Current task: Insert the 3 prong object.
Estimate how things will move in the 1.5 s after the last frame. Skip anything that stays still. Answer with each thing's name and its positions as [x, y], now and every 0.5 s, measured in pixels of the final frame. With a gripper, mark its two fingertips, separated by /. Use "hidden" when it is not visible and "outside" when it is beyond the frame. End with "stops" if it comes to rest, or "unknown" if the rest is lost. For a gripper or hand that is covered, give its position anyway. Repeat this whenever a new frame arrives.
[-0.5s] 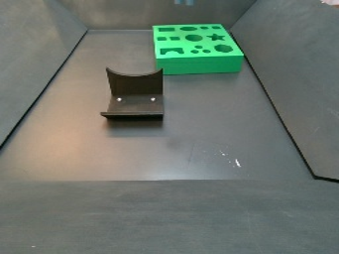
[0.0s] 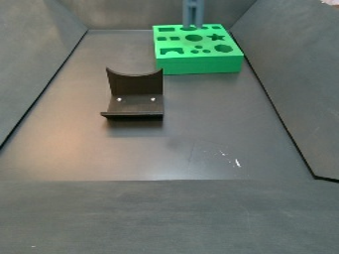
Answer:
blue three-prong object: [193, 12] [203, 24] [203, 25] [203, 27]
robot gripper: outside [190, 4]/[218, 2] [189, 4]/[217, 3] [189, 12]/[217, 10]

